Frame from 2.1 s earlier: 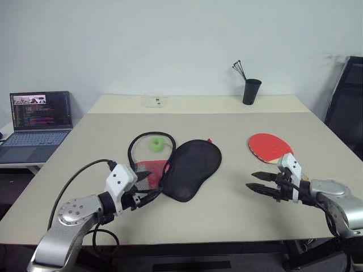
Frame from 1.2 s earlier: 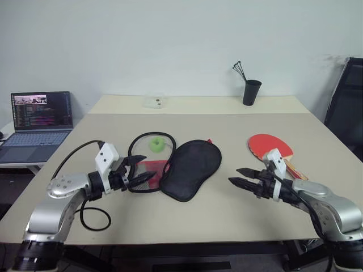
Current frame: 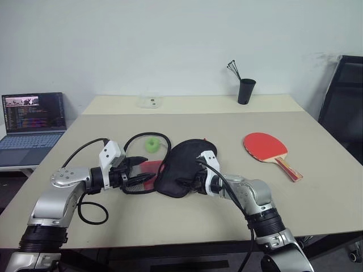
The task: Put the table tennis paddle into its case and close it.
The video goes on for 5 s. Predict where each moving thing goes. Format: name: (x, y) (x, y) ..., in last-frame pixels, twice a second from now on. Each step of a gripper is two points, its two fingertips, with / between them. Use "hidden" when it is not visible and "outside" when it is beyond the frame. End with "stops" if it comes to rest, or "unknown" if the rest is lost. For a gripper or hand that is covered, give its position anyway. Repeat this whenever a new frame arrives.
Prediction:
red table tennis paddle: (269, 151) (269, 151) (269, 151) (269, 151) (269, 151) (269, 151) (271, 150) (267, 148) (244, 146) (226, 147) (229, 154)
red and black paddle case: (170, 165) (181, 166) (196, 167) (205, 167) (205, 168) (205, 168) (205, 168) (205, 168) (204, 168) stops
green zipper charm: (153, 145) (159, 146) (168, 147) (178, 148) stops
left gripper: (149, 159)/(157, 174) (161, 160)/(167, 177) (176, 161)/(180, 179) (184, 162)/(187, 181) (187, 163)/(189, 182) (190, 163)/(192, 182) (190, 163)/(192, 182) (188, 163)/(190, 182) (181, 162)/(184, 181) (175, 161)/(178, 180) (174, 161)/(177, 180)
right gripper: (183, 179)/(175, 181) (201, 176)/(199, 178) (225, 173)/(223, 176) (239, 169)/(235, 172) (258, 161)/(247, 165) (290, 154)/(272, 158) (286, 157)/(274, 160) (276, 160)/(271, 163) (251, 160)/(246, 163) (232, 162)/(227, 165) (232, 166)/(228, 169)

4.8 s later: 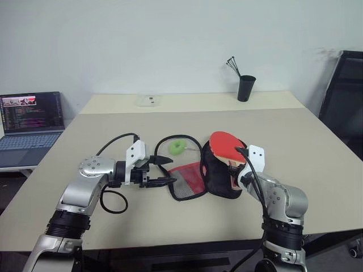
red table tennis paddle: (229, 154) (229, 154) (227, 158) (225, 158) (223, 159) (214, 165) (213, 165) (213, 165) (218, 166) (219, 166) (221, 166)
red and black paddle case: (202, 168) (201, 168) (201, 168) (201, 168) (201, 168) (190, 177) (189, 178) (189, 178) (193, 178) (195, 177) (209, 171)
green zipper charm: (177, 147) (177, 147) (177, 147) (177, 147) (177, 147) (176, 148) (176, 148) (176, 148) (181, 148) (183, 148) (189, 147)
left gripper: (174, 161)/(177, 180) (174, 162)/(177, 180) (174, 162)/(177, 180) (173, 163)/(177, 181) (173, 163)/(177, 181) (162, 161)/(169, 178) (156, 162)/(163, 178) (143, 180)/(143, 185) (145, 183)/(143, 186) (159, 176)/(158, 179) (193, 160)/(192, 162)
right gripper: (233, 166)/(228, 169) (232, 167)/(227, 169) (233, 169)/(218, 169) (231, 173)/(217, 172) (230, 177)/(218, 179) (227, 169)/(217, 174) (224, 175)/(212, 183) (233, 166)/(219, 181) (236, 162)/(223, 179) (237, 164)/(223, 180) (246, 163)/(233, 178)

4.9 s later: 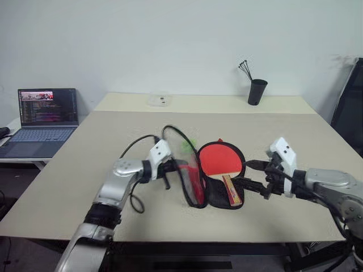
red table tennis paddle: (222, 167) (218, 165) (218, 165) (215, 165) (211, 166) (204, 179) (200, 189) (200, 189) (201, 187) stops
red and black paddle case: (208, 171) (216, 172) (216, 172) (213, 172) (211, 172) (203, 186) (199, 197) (200, 198) stops
green zipper charm: (189, 147) hidden (181, 147) (179, 148) (176, 149) (175, 153) (174, 159) stops
left gripper: (188, 162)/(187, 165) (213, 150)/(212, 152) (189, 154)/(187, 156) (185, 155)/(183, 157) (179, 164)/(178, 166) (174, 188)/(172, 191) (172, 201)/(171, 203) (171, 200)/(170, 203) (170, 199)/(169, 202) (170, 194)/(169, 196) (171, 182)/(171, 185)
right gripper: (243, 164)/(230, 180) (260, 161)/(245, 172) (248, 169)/(233, 175) (238, 174)/(225, 178) (227, 177)/(221, 180) (216, 194)/(214, 196) (211, 206)/(209, 209) (212, 207)/(210, 209) (215, 203)/(213, 206) (225, 193)/(218, 198) (230, 182)/(218, 193)

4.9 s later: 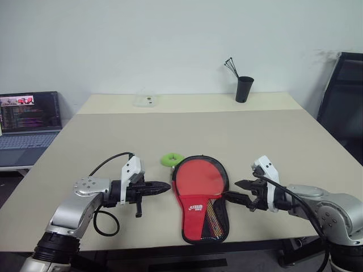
green zipper charm: (172, 160) (172, 159) (172, 158) (174, 157) (179, 153) (186, 146) hidden (235, 160) (234, 168) (235, 171) (235, 171)
left gripper: (171, 185)/(170, 188) (168, 167)/(176, 174) (167, 153)/(180, 162) (171, 156)/(179, 161) (179, 155)/(182, 157) (195, 147)/(197, 149) (222, 152)/(225, 154) (239, 158)/(241, 161) (238, 140)/(244, 148) (207, 135)/(215, 149) (206, 149)/(213, 162)
right gripper: (234, 183)/(222, 194) (215, 177)/(201, 190) (200, 173)/(184, 186) (199, 174)/(185, 185) (198, 175)/(187, 183) (196, 178)/(184, 186) (195, 181)/(182, 190) (194, 182)/(182, 191) (195, 182)/(182, 191) (221, 175)/(206, 183) (235, 169)/(219, 178)

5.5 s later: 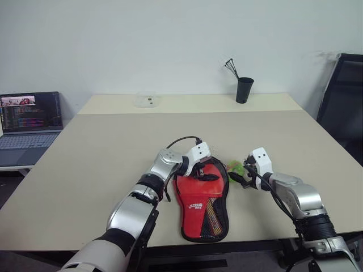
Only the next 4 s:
green zipper charm: (235, 171) (238, 171) (245, 180) (249, 208) (248, 239) (242, 255) (236, 263) (229, 257) (234, 257)
left gripper: (214, 165)/(220, 177) (216, 169)/(220, 180) (219, 171)/(223, 181) (224, 173)/(228, 183) (226, 174)/(230, 184) (226, 174)/(230, 185) (220, 169)/(226, 181) (199, 161)/(208, 174) (166, 169)/(176, 181)
right gripper: (243, 165)/(228, 173) (242, 168)/(236, 172) (249, 178)/(246, 181) (252, 208)/(250, 211) (252, 240)/(250, 244) (248, 256)/(246, 260) (248, 237)/(244, 243) (249, 173)/(243, 184) (243, 153)/(238, 159)

